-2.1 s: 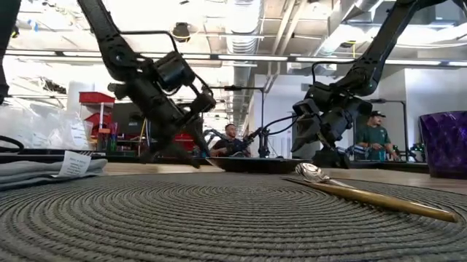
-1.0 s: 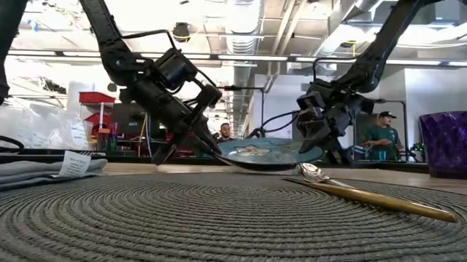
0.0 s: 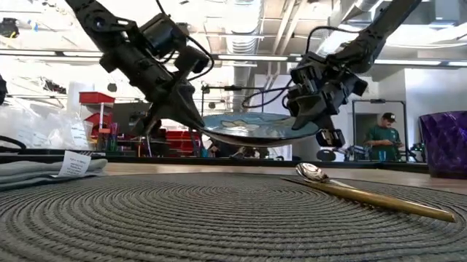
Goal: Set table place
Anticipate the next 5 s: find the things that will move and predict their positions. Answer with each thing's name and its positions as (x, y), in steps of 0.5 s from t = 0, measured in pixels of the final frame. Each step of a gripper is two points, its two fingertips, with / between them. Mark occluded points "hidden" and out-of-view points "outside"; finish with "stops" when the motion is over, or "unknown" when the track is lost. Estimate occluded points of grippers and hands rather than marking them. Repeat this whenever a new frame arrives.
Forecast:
blue patterned plate with black underside: (258, 130) (246, 120) (238, 101) (218, 104) (182, 126) (137, 165) (178, 180) (198, 186) (209, 185) (223, 182) (235, 175)
round grey woven placemat: (231, 221) (231, 221) (231, 221) (231, 221) (230, 221) (226, 221) (225, 221) (225, 221) (227, 221) (231, 219) (244, 212)
gold knife: (375, 199) (375, 199) (375, 199) (375, 199) (373, 200) (362, 200) (364, 202) (394, 202) (398, 201) (386, 198) (358, 189)
silver spoon: (337, 183) (337, 183) (337, 183) (337, 183) (338, 183) (341, 186) (344, 189) hidden hidden hidden hidden
dark-handled fork: (40, 157) (40, 157) (40, 157) (40, 157) (40, 157) hidden hidden (31, 157) stops
left gripper: (204, 125)/(201, 131) (185, 112)/(180, 119) (155, 86)/(148, 92) (122, 83)/(111, 94) (76, 103)/(67, 116) (21, 146)/(26, 141) (90, 140)/(70, 140) (144, 121)/(132, 131) (151, 165)/(140, 163) (161, 173)/(151, 171) (186, 171)/(177, 171)
right gripper: (292, 129)/(301, 132) (289, 121)/(298, 126) (297, 104)/(305, 111) (295, 106)/(304, 116) (290, 120)/(300, 133) (290, 117)/(297, 140) (280, 102)/(287, 120) (322, 153)/(330, 151) (342, 167)/(349, 164) (354, 180)/(361, 178) (339, 176)/(346, 175)

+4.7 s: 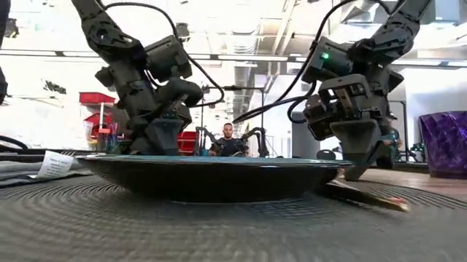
blue patterned plate with black underside: (214, 178) (250, 174) (258, 173) stops
round grey woven placemat: (233, 217) (251, 208) (261, 205) stops
gold knife: (353, 194) (362, 186) stops
folded grey napkin with white tag: (36, 172) (38, 173) (38, 173) (38, 173) (38, 173) (38, 173) (48, 174) (60, 175) (67, 173) stops
dark-handled fork: (31, 157) (31, 157) (31, 157) (31, 157) (31, 157) (31, 157) (40, 158) (51, 158) (58, 159) stops
left gripper: (171, 173)/(162, 172) (196, 170)/(187, 170) (200, 162)/(192, 163) (188, 137)/(182, 136) (123, 127)/(119, 122) (20, 127)/(20, 117) (16, 146)/(21, 137) (36, 169)/(47, 164) (60, 167)/(69, 164) (90, 157)/(97, 154) (66, 158)/(72, 155)
right gripper: (347, 180)/(355, 179) (333, 172)/(341, 172) (328, 166)/(335, 165) (319, 142)/(324, 142) (318, 129)/(323, 130) (324, 124)/(329, 125) (325, 123)/(330, 124) (325, 123)/(330, 124) (324, 123)/(329, 124) (319, 121)/(324, 123) (319, 121)/(324, 122)

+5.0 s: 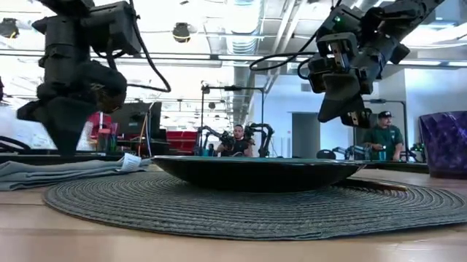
purple textured cup: (451, 144) (451, 144) (451, 144) (451, 144) (451, 144) (451, 144) (451, 144) (451, 144) (451, 144) (421, 143) (392, 142)
left gripper: (66, 158)/(72, 155) (34, 166)/(42, 163) (59, 164)/(66, 161) (93, 163)/(103, 160) (127, 162)/(139, 159) (120, 159)/(128, 156) (134, 148)/(139, 146) (144, 140)/(149, 138) (144, 138)/(150, 136) stops
right gripper: (319, 121)/(324, 122) (319, 121)/(324, 122) (319, 121)/(324, 122) (317, 121)/(322, 122) (314, 121)/(319, 122) (315, 120)/(320, 121) (325, 116)/(330, 117) (404, 90)/(408, 87) (417, 103)/(428, 108) (400, 116)/(409, 116) (382, 129)/(389, 125)

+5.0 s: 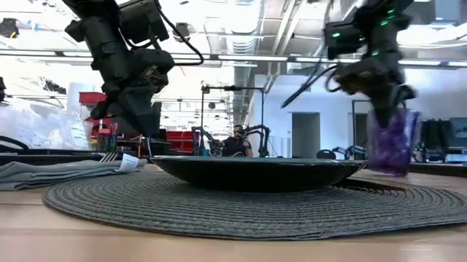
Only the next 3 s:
purple textured cup: (392, 142) (342, 140) (328, 142) stops
left gripper: (147, 138)/(153, 136) (147, 138)/(153, 136) (147, 138)/(153, 136) (143, 140)/(149, 138) (153, 72)/(147, 71) (125, 64)/(119, 66) (109, 60)/(102, 63)
right gripper: (382, 129)/(389, 125) (333, 131)/(339, 127) (321, 119)/(327, 116) (319, 95)/(325, 100) (312, 31)/(321, 29) (318, 29)/(326, 32) (321, 28)/(328, 33)

